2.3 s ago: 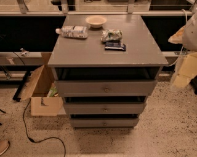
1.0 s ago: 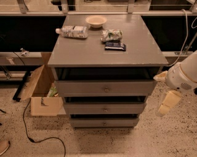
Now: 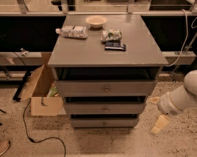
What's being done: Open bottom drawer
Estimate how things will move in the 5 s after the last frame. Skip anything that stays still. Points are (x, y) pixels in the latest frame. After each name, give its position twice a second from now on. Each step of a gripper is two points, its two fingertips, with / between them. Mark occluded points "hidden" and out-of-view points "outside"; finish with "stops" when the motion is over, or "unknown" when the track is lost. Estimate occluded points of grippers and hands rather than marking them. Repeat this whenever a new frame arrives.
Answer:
robot gripper: (148, 100)/(152, 134) (138, 112)/(141, 143) (133, 114)/(136, 145) (131, 117)/(135, 145) (130, 119)/(134, 146) (128, 120)/(133, 147) (127, 120)/(133, 145) (127, 119)/(133, 144) (127, 117)/(132, 141) (126, 116)/(130, 139) (125, 115)/(128, 137)

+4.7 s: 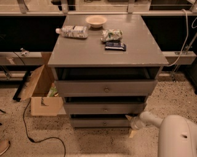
robot gripper: (125, 115)/(130, 138) (125, 114)/(127, 137) (124, 114)/(125, 134) (124, 116)/(124, 131) (124, 121)/(124, 127) (124, 123)/(125, 128) (124, 124)/(125, 129) (124, 124)/(125, 130) (124, 116)/(127, 141) (124, 116)/(127, 141) (123, 118)/(126, 141)

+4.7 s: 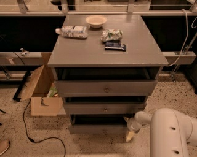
gray drawer with round knob: (104, 125) (104, 125) (104, 125) (104, 126) (105, 128) (105, 131) (105, 131) (105, 132) stops
robot gripper: (123, 117)/(127, 141) (123, 118)/(126, 141) (123, 120)/(125, 141) (123, 124)/(125, 141) (124, 129)/(125, 141) (125, 133)/(126, 142) (125, 135)/(126, 144) (126, 136)/(126, 145) (126, 138)/(126, 147) (126, 138)/(126, 147) (128, 137)/(128, 148)

